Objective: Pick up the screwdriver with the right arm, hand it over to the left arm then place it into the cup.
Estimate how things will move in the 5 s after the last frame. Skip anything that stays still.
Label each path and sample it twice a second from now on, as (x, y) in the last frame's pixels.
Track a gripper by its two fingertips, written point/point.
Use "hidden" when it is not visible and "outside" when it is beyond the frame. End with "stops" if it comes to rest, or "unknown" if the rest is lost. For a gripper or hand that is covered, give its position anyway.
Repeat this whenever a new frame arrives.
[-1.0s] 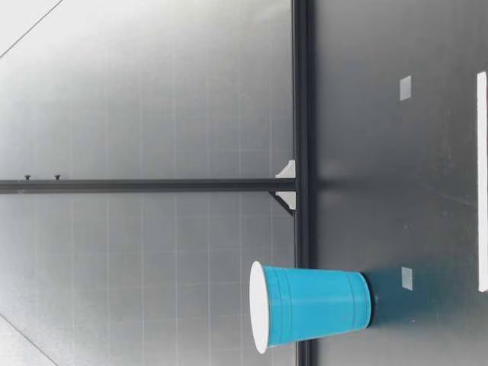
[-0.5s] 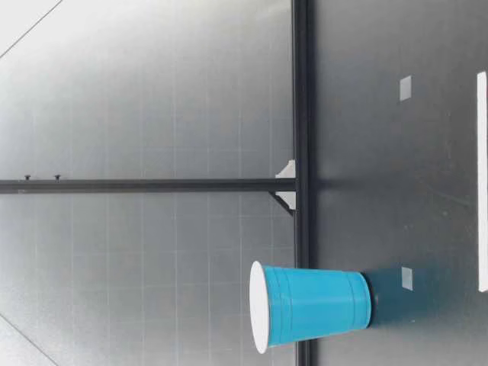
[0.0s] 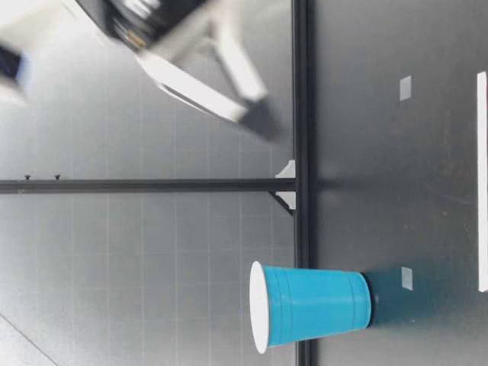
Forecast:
yellow-handled screwdriver: hidden hidden hidden hidden hidden (368, 208) (211, 253) (174, 273) (174, 279) (177, 284) (185, 309)
right gripper: (278, 137)/(271, 133) (435, 169)/(416, 162) (486, 188)/(486, 180) (486, 187)/(486, 179) (483, 185)/(484, 181) (368, 224)/(377, 217) (212, 264)/(222, 256) (178, 283)/(186, 275) (173, 285)/(185, 277) (168, 284)/(185, 276) (100, 209)/(130, 202)
left gripper: outside outside outside outside outside outside (90, 300)/(116, 288) (81, 290)/(101, 275) (85, 284)/(100, 274) (93, 281)/(102, 278) (120, 302)/(126, 300)

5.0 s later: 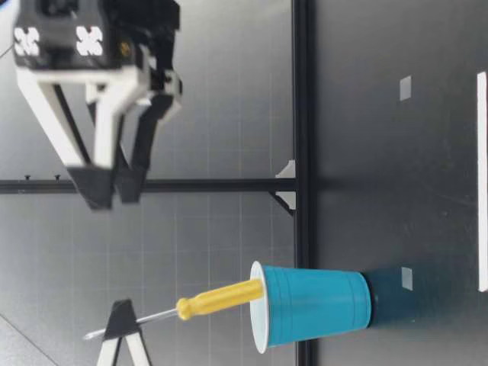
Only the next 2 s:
yellow-handled screwdriver: (185, 309) (185, 326) (228, 326) (270, 326) (296, 326)
right gripper: (100, 209)/(130, 202) (87, 188)/(118, 185) (80, 186)/(113, 183) (74, 183)/(108, 181) (70, 182)/(104, 180)
left gripper: (120, 302)/(126, 300) (135, 314)/(140, 313) (129, 299)/(135, 298) (124, 284)/(129, 283) (120, 275)/(126, 274)

